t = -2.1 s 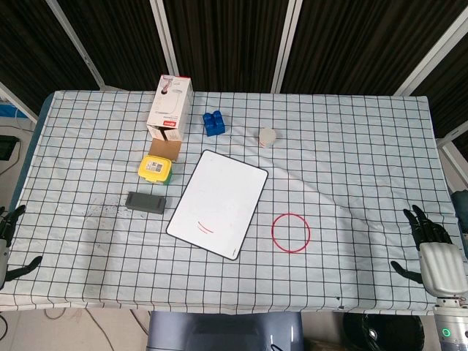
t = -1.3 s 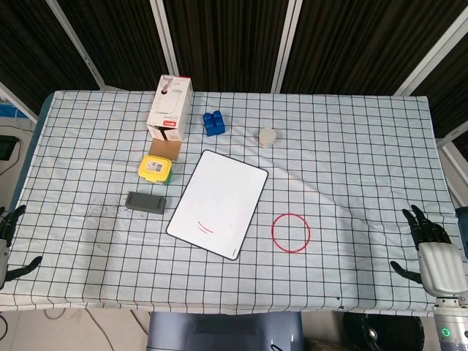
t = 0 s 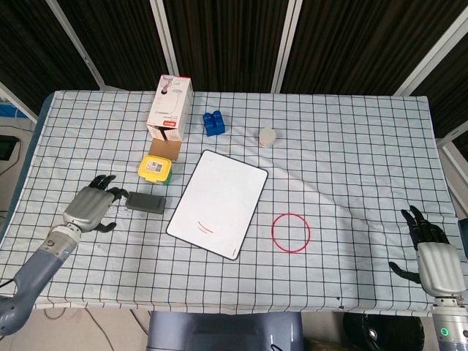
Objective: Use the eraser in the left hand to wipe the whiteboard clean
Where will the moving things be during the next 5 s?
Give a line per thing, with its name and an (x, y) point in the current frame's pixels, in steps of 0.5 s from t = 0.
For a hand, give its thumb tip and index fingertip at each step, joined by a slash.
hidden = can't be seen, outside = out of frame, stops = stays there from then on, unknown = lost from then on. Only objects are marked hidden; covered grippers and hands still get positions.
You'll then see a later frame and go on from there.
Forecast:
dark grey eraser: (146, 203) (146, 203) (146, 203) (146, 202) (146, 202) (147, 203) (150, 203) (161, 202) (188, 208) (203, 217) (208, 219)
left robot hand: (115, 224)/(128, 195) (127, 213)/(137, 189) (133, 210)/(146, 186) (137, 210)/(149, 187) (136, 210)/(147, 189) (136, 211)/(146, 192) (139, 211)/(149, 192) (149, 209)/(160, 190) (175, 215)/(188, 196) (190, 221)/(206, 204) (195, 224)/(211, 206)

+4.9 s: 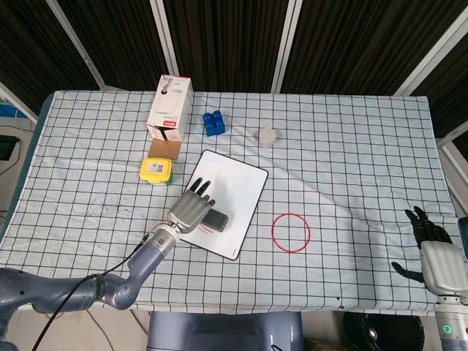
dark grey eraser: (208, 217) (205, 224) (204, 225) (208, 219) (212, 218) (210, 228) (205, 230) (201, 219) (154, 211) (130, 209) (134, 207)
left robot hand: (196, 222)/(212, 205) (192, 230)/(208, 211) (191, 230)/(208, 212) (196, 223)/(212, 206) (200, 222)/(217, 205) (198, 231)/(217, 215) (192, 234)/(212, 218) (187, 224)/(205, 206) (141, 220)/(154, 198) (118, 220)/(129, 197) (123, 217)/(133, 195)

